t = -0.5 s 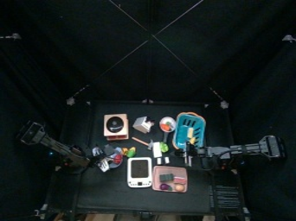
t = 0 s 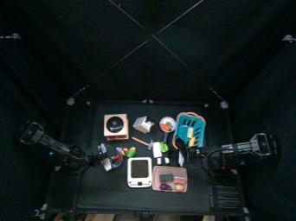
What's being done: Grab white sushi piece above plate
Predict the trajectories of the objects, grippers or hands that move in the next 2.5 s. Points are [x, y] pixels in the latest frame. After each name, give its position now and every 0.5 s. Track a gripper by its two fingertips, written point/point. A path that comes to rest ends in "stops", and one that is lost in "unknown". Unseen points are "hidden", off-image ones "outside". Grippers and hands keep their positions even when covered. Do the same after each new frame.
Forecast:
left gripper: [115, 153]/[117, 158] [119, 149]/[121, 154] [120, 147]/[121, 158] [123, 149]/[120, 163] stops
right gripper: [168, 155]/[168, 152] [166, 156]/[166, 148] [162, 157]/[164, 145] [157, 157]/[160, 144] [156, 157]/[158, 145] [156, 158]/[157, 147]

